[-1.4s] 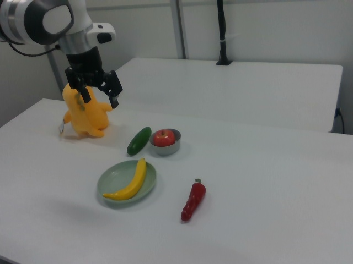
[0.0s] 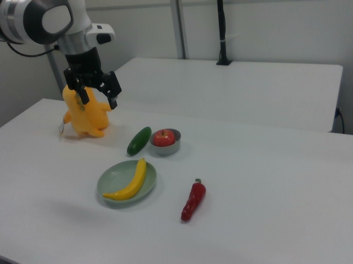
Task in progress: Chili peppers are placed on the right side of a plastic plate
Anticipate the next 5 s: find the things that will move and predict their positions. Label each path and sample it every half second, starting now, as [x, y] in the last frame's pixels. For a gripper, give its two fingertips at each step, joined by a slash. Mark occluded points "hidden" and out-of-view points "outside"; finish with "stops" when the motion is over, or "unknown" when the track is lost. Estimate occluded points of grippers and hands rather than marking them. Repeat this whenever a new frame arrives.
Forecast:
red chili pepper: [194, 201] [194, 201] [194, 201] [194, 201] [194, 201] [194, 201] [194, 201] [193, 199] [186, 196] [176, 192] [167, 189]
gripper: [114, 108]/[89, 104] [117, 113]/[88, 112] [158, 120]/[128, 118] [194, 149]/[165, 146] [206, 179]/[178, 175] [209, 199]/[182, 195] [203, 203]/[184, 200] [199, 203]/[188, 201] [196, 194]/[186, 192] [182, 185]/[172, 182] [173, 194]/[163, 190]

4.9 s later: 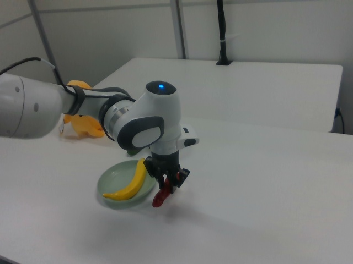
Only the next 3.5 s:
red chili pepper: [167, 189] [166, 191] [165, 193] stops
gripper: [174, 192]/[164, 188] [170, 196]/[160, 193] [174, 197]/[156, 190] [180, 182]/[155, 174] [159, 131]/[134, 120] [121, 104]/[97, 90] [90, 102]/[69, 95] [104, 110]/[80, 106]

